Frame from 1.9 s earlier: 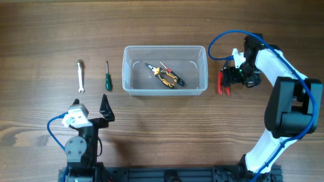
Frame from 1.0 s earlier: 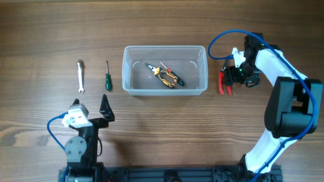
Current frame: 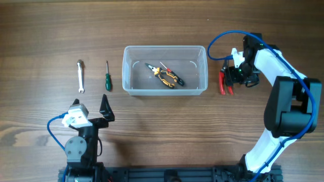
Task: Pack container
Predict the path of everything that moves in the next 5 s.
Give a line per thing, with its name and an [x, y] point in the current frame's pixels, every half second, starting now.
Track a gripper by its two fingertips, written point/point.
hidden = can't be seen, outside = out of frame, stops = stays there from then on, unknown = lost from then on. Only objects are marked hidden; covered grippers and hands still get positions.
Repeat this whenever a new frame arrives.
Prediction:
red-handled cutters: [226, 78] [226, 78] [227, 77] [231, 62] [227, 34] [190, 53] [167, 66] [166, 72] [169, 73] stops
robot's right gripper: [227, 84]/[242, 82] [226, 84]/[240, 82] [230, 83]/[235, 82] [236, 67]/[237, 67] [227, 39]/[228, 38] [181, 56]/[181, 55] [176, 67]/[176, 66] [174, 72]/[176, 69] [173, 69]/[183, 55] [227, 27]/[259, 17] [297, 37]/outside

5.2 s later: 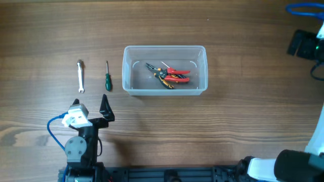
robot's left gripper: [78, 100]/[104, 95] [79, 100]/[105, 96] [68, 97]/[96, 92] [38, 73]/[66, 63] [57, 64]/[81, 61] [64, 69]/[88, 68] [64, 69]/[88, 67] [67, 74]/[91, 72] [70, 75]/[92, 73] [71, 74]/[93, 72] [67, 76]/[90, 73]
robot's right gripper: [292, 42]/outside [275, 62]/[302, 71] stops

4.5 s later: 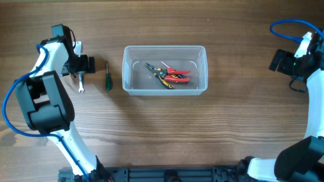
small silver wrench: [80, 76] [80, 76] [80, 76] [80, 76] [80, 76] [80, 76] [80, 76] [80, 76] [80, 76] [78, 76] [84, 63]
robot's left gripper: [71, 74]/[93, 72] [67, 76]/[90, 73] [67, 76]/[90, 73] [68, 77]/[90, 74] [68, 76]/[90, 73] [69, 78]/[91, 74] [68, 78]/[91, 75] [69, 78]/[89, 75] [74, 76]/[83, 75] [78, 75]/[80, 75] [79, 71]/[80, 71]

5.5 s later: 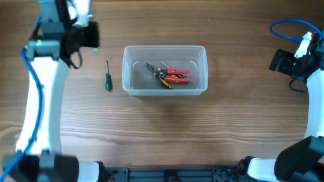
small silver wrench: [94, 33] [119, 45] [144, 57] [159, 67] [157, 73] [154, 77] stops
robot's left gripper: [99, 29]/[99, 29] [160, 40]/[160, 40] [164, 55]/[164, 55] [161, 67]/[161, 67] [160, 68]/[162, 69] [160, 65]/[164, 67] [134, 25]/[158, 36] [71, 51]/[101, 47] [81, 69]/[107, 63] [88, 71]/[111, 67] [92, 72]/[116, 71]

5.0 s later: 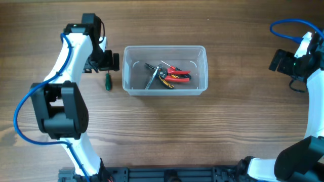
green screwdriver: [108, 77] [108, 77] [108, 77] [108, 77] [108, 77] [108, 77] [108, 77] [108, 77] [101, 68] hidden hidden
robot's left gripper: [92, 72]/[116, 71] [94, 82]/[117, 80] [96, 79]/[118, 77] [97, 82]/[119, 80] [97, 81]/[119, 79] [102, 81]/[115, 80] [105, 82]/[112, 81] [107, 81]/[110, 81] [103, 76]/[105, 76] [104, 44]/[105, 44] [145, 58]/[147, 58]

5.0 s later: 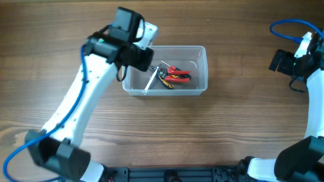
robot's left gripper: [145, 58]/[147, 58] [153, 75]/[155, 76] [151, 73]/[159, 80] [148, 40]/[168, 55] [112, 28]/[143, 46] [97, 81]/[130, 90] [71, 126]/[106, 137] [62, 145]/[97, 157] [62, 145]/[97, 157] [55, 119]/[94, 128] [65, 104]/[101, 109]

